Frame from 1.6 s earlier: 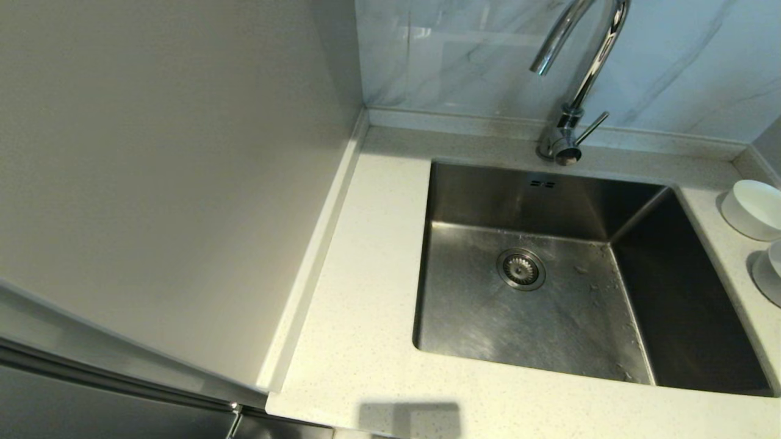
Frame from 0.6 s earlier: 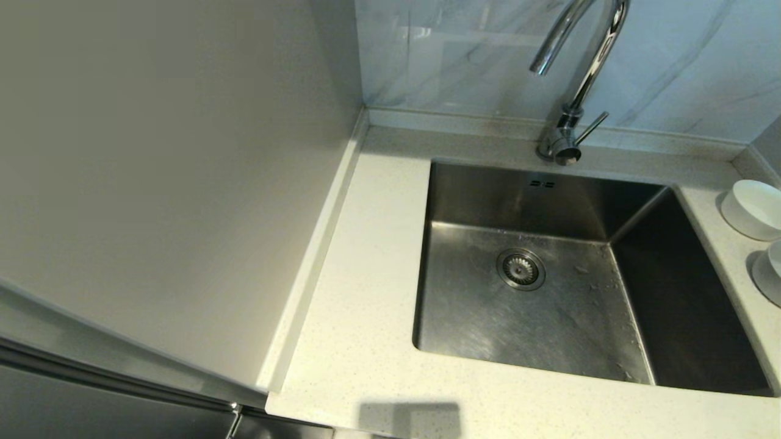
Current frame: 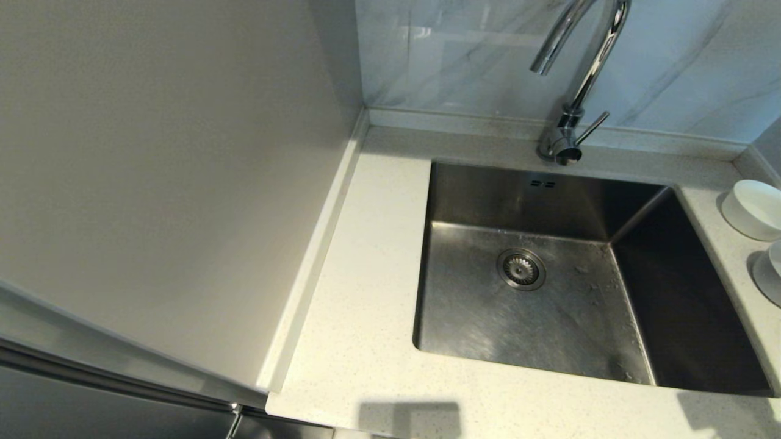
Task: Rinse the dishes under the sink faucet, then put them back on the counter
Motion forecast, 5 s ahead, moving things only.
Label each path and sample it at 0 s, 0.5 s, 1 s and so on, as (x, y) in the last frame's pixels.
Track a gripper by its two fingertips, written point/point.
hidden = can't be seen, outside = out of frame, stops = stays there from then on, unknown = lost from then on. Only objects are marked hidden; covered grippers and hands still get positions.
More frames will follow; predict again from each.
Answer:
white bowl: (755, 210) (755, 210) (755, 210) (755, 210) (755, 210) (755, 210) (757, 209) (763, 201) (745, 196) (689, 209) (632, 223)
robot's right gripper: outside outside outside outside (764, 196)/outside (736, 206)/outside (723, 208)/(765, 203) (738, 208)/(740, 208) (710, 181)/(712, 180) (643, 200)/(645, 199) (601, 226)/(603, 225)

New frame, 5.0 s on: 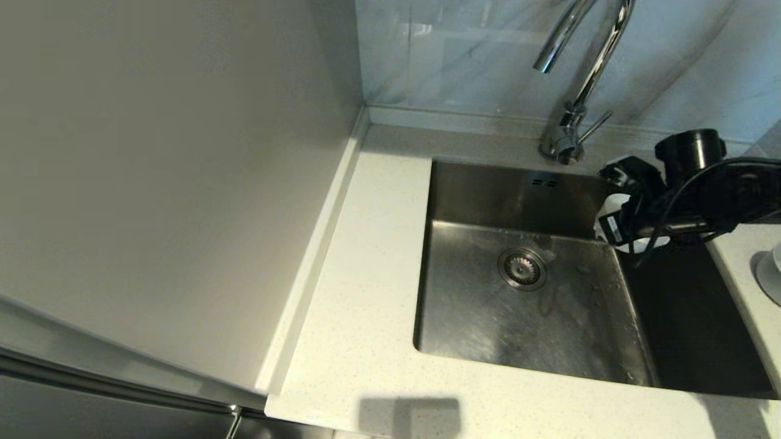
white bowl: (632, 223) (619, 238) (607, 254) stops
gray bowl: (777, 274) hidden hidden hidden hidden (777, 274) (777, 274) (777, 274) (777, 274) (779, 273) (759, 266)
robot's right gripper: (601, 226)/(603, 225) (579, 250)/(580, 250) (578, 262)/(587, 258) (577, 253)/(605, 242) (635, 218)/(680, 202) (732, 234)/outside (743, 256)/outside (756, 274)/outside (756, 287)/outside outside (774, 278)/(775, 278)

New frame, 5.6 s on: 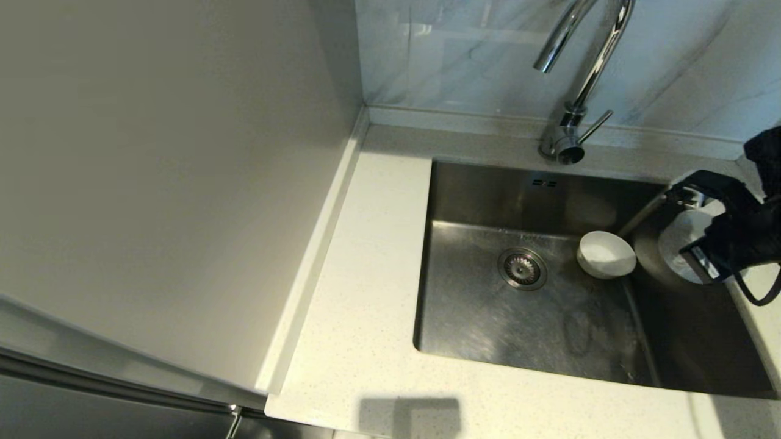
gray bowl: (696, 246) (647, 282) (630, 298) (623, 302) stops
robot's right gripper: (680, 260)/(681, 259) (628, 297)/(629, 297) (609, 315)/(610, 314) (603, 317)/(604, 316) (597, 319)/(621, 306) (637, 297)/(679, 277) (732, 311)/outside outside outside (774, 353)/outside (777, 347)/outside

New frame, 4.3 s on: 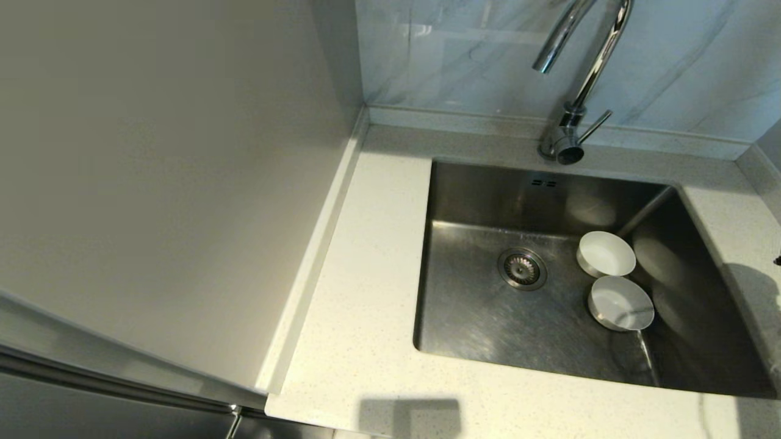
pink bowl: hidden hidden hidden hidden (700, 262) (631, 257) (554, 260) (530, 266) stops
robot's right gripper: (780, 363)/outside (770, 351)/outside outside outside (721, 294)/(723, 294) (590, 258)/(591, 257) (522, 263)/(523, 262) (503, 277)/(505, 275) (498, 277)/(523, 264) (554, 240)/(596, 222) (648, 205)/(665, 200)

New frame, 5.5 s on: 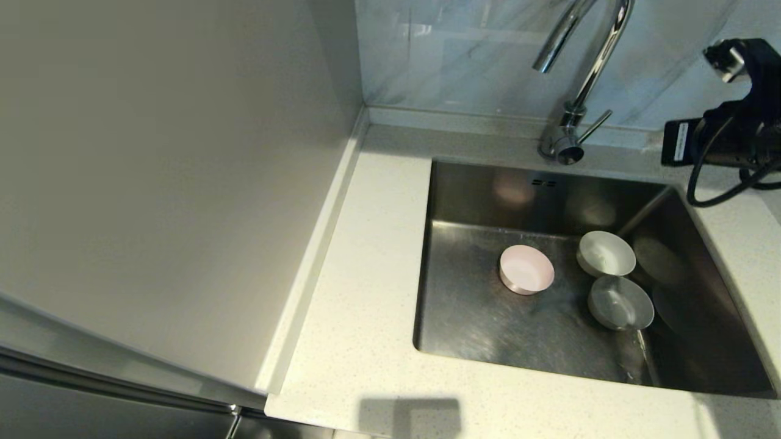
chrome faucet lever: (593, 128) (593, 128) (593, 128) (595, 131) (598, 134) (599, 135) (599, 135) (600, 136) stops
robot's right gripper: (650, 139)/(652, 138) (629, 74)/(630, 75) (602, 96)/(603, 96) (611, 107)/(613, 107) (640, 107)/(641, 106) (639, 95)/(641, 95) (615, 99)/(616, 99) (615, 112)/(616, 112) (627, 135)/(628, 134) (681, 111)/(683, 110) (727, 149)/(728, 149)

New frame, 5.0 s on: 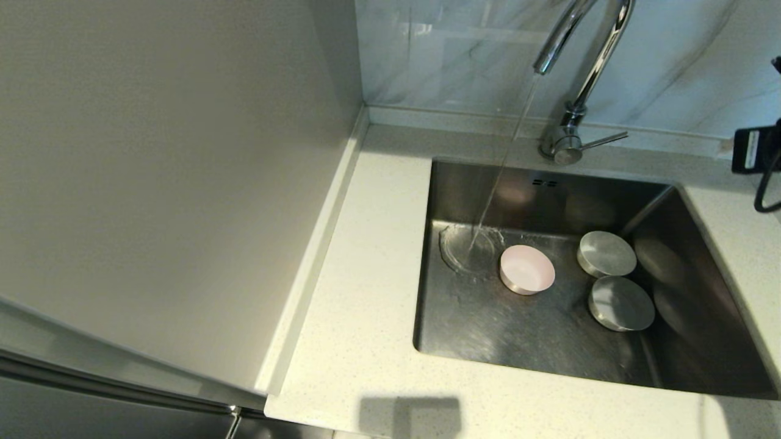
robot's right gripper: (727, 149)/(728, 149) outside outside outside stops

